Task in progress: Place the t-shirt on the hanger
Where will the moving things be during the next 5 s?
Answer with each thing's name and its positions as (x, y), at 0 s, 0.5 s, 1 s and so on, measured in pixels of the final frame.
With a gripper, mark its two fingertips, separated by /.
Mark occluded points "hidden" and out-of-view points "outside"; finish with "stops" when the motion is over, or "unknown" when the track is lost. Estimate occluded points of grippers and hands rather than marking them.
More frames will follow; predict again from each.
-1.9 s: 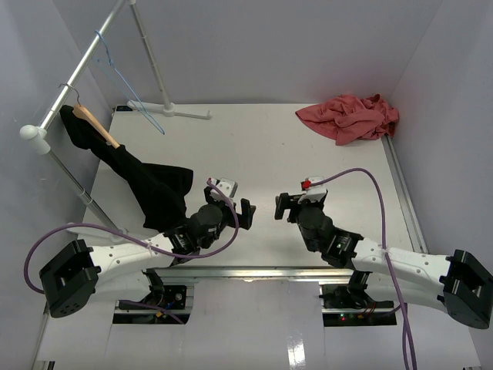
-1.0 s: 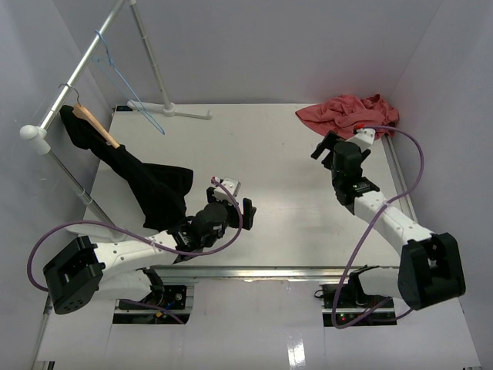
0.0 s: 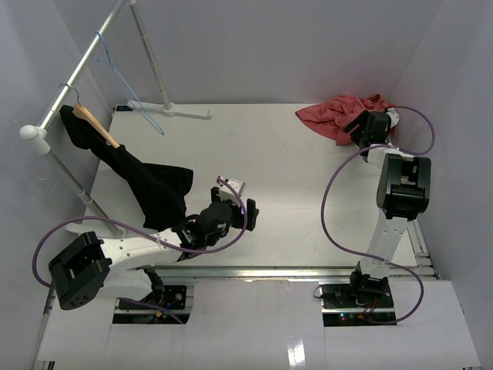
red t-shirt: (349, 119) (349, 119) (343, 124) (328, 158) (318, 171) (316, 173) (316, 173) (316, 173) (313, 174) (309, 174) (289, 185)
robot's left gripper: (235, 201)/(258, 209) (233, 199)/(255, 208) (229, 197)/(251, 205) (222, 196)/(245, 202) (215, 195)/(238, 199) (216, 196)/(240, 201) (225, 200)/(248, 206) (228, 200)/(250, 207) (230, 201)/(252, 209) (230, 199)/(252, 206) (214, 196)/(237, 201)
robot's right gripper: (349, 127)/(361, 139) (352, 130)/(352, 130) (328, 134)/(329, 134) (276, 203)/(276, 203) (261, 226)/(273, 223) (290, 168)/(313, 171) (327, 153)/(346, 161) (333, 151)/(350, 159) (333, 143)/(344, 147) (321, 130)/(322, 130) (259, 201)/(263, 199)

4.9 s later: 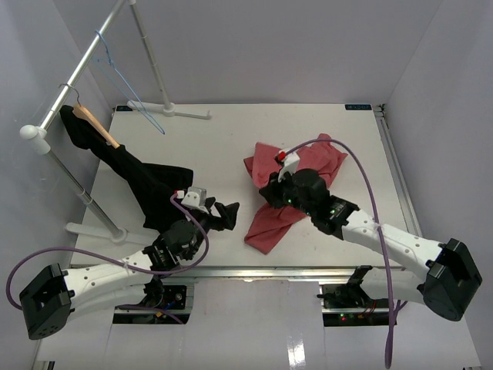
red t-shirt: (289, 185) (287, 187) (286, 188) (285, 189) (285, 190) (283, 191) (283, 191) (282, 192) (280, 193) (278, 194) (276, 196)
robot's left gripper: (216, 197)/(238, 203) (222, 198)/(244, 204) (237, 202)/(258, 210) (248, 212)/(264, 218) (253, 209)/(253, 209) (250, 198)/(250, 198) (249, 197)/(249, 197) (247, 198)/(247, 198) (245, 199)/(245, 199) (244, 196)/(244, 196) (240, 195)/(240, 195)
robot's right gripper: (261, 190)/(262, 189) (271, 204)/(284, 198) (284, 199)/(298, 193) (290, 200)/(304, 194) (285, 202)/(299, 195) (266, 195)/(278, 185) (264, 187)/(277, 177) (265, 185)/(278, 175) (261, 190)/(273, 180) (268, 182)/(278, 176) (276, 176)/(281, 174)

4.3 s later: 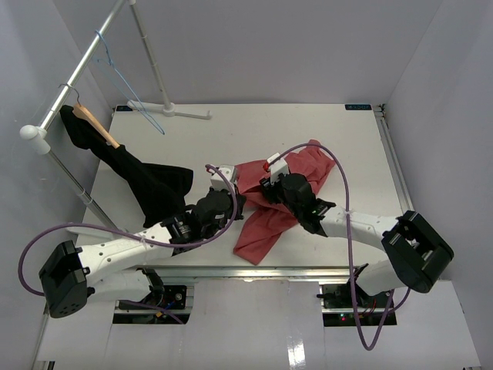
red t-shirt: (279, 193) (277, 195) (275, 197) (272, 199) (270, 200) (268, 204) (266, 207) stops
robot's left gripper: (244, 197)/(244, 197) (242, 195)/(242, 195) (238, 195)/(238, 195) (238, 195)/(238, 195) (235, 193)/(235, 193) (239, 186)/(239, 186) (224, 184)/(246, 185) (202, 136)/(226, 130) (169, 113)/(192, 104) (145, 121)/(167, 110) (128, 126)/(146, 116)
robot's right gripper: (265, 185)/(277, 177) (273, 179)/(282, 175) (279, 175)/(285, 172) (284, 175)/(290, 174) (290, 176)/(290, 176) (300, 178)/(301, 178) (289, 197)/(289, 197) (285, 196)/(285, 196) stops

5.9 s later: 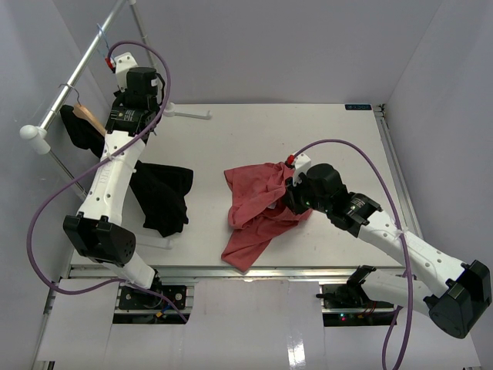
red t-shirt: (264, 207) (264, 207) (264, 207) (266, 205) (270, 204) (270, 204) (270, 203) (270, 203) (271, 203) (274, 202) (278, 204)
blue wire hanger: (124, 83) (125, 75) (140, 70) (190, 102) (237, 149) (241, 175) (243, 179) (243, 180) (248, 179) (257, 173) (271, 174)
robot's left gripper: (137, 106)/(137, 106) (136, 99)/(136, 99) (148, 98)/(148, 98) (186, 131)/(186, 131) (222, 183)/(222, 183) (222, 204)/(222, 204) (223, 207)/(223, 207) (224, 206)/(224, 206) (226, 203)/(226, 203) (233, 200)/(233, 200) (253, 196)/(253, 196)
robot's right gripper: (282, 199)/(283, 199) (282, 200)/(282, 199) (281, 200)/(282, 200) (292, 187)/(292, 187) (308, 170)/(308, 170) (307, 171)/(307, 171) (309, 164)/(309, 164) (309, 164)/(309, 164) (306, 161)/(307, 161) (302, 159)/(302, 158) (280, 165)/(280, 165)

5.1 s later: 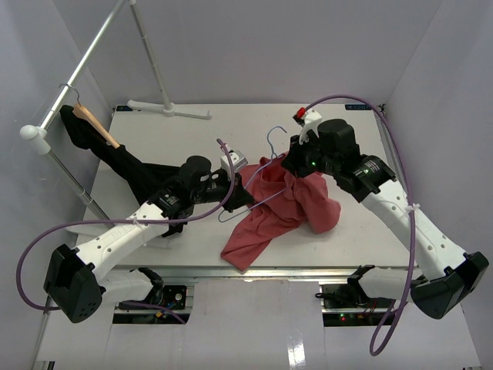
red t-shirt: (279, 205) (280, 202) (293, 205) (294, 208) (294, 208) (294, 208) (295, 210) (298, 212) (298, 214) (304, 228) (305, 229)
blue wire hanger: (273, 177) (272, 178) (273, 179) (271, 185) (269, 189) (263, 193) (266, 196) (270, 200) (275, 201) (277, 201) (279, 191)
robot's left gripper: (254, 199)/(254, 199) (253, 203)/(253, 203) (255, 203)/(255, 203) (254, 210)/(254, 210) (253, 213)/(253, 213) (247, 218)/(247, 218) (249, 220)/(249, 220) (252, 221)/(252, 221) (254, 219)/(254, 219) (256, 215)/(256, 215) (234, 171)/(247, 179)
robot's right gripper: (282, 163)/(283, 163) (287, 158)/(288, 157) (276, 166)/(279, 163) (278, 173)/(289, 159) (282, 174)/(293, 157) (287, 183)/(291, 164) (278, 179)/(278, 171) (279, 181)/(279, 178) (275, 188)/(276, 182) (277, 191)/(277, 190) (285, 180)/(286, 178)

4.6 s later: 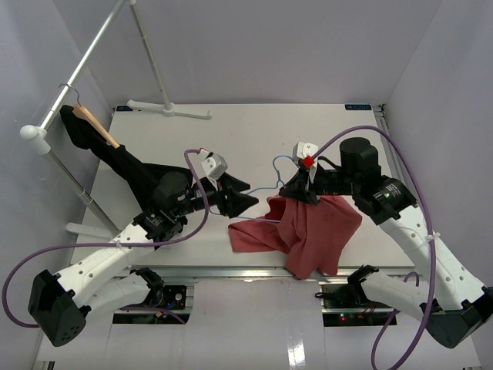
blue wire hanger: (277, 200) (280, 188) (280, 180) (279, 179) (280, 177) (286, 175) (291, 177) (287, 182) (284, 183) (282, 181) (281, 179)
robot's left gripper: (251, 187)/(259, 200) (230, 181)/(241, 188) (237, 200)/(246, 204) (253, 195)/(259, 200) (258, 193)/(263, 200) (255, 193)/(260, 200) (263, 193)/(267, 200) (273, 194)/(275, 202) (272, 193)/(274, 201) (272, 190)/(274, 198) (267, 188)/(272, 196)
robot's right gripper: (279, 192)/(279, 190) (287, 175)/(287, 173) (285, 169)/(286, 167) (284, 171)/(284, 170) (284, 168)/(285, 167) (295, 166)/(296, 165) (296, 167)/(297, 166) (292, 174)/(293, 173) (289, 172)/(289, 171) (287, 170)/(287, 169) (287, 168)/(288, 166)

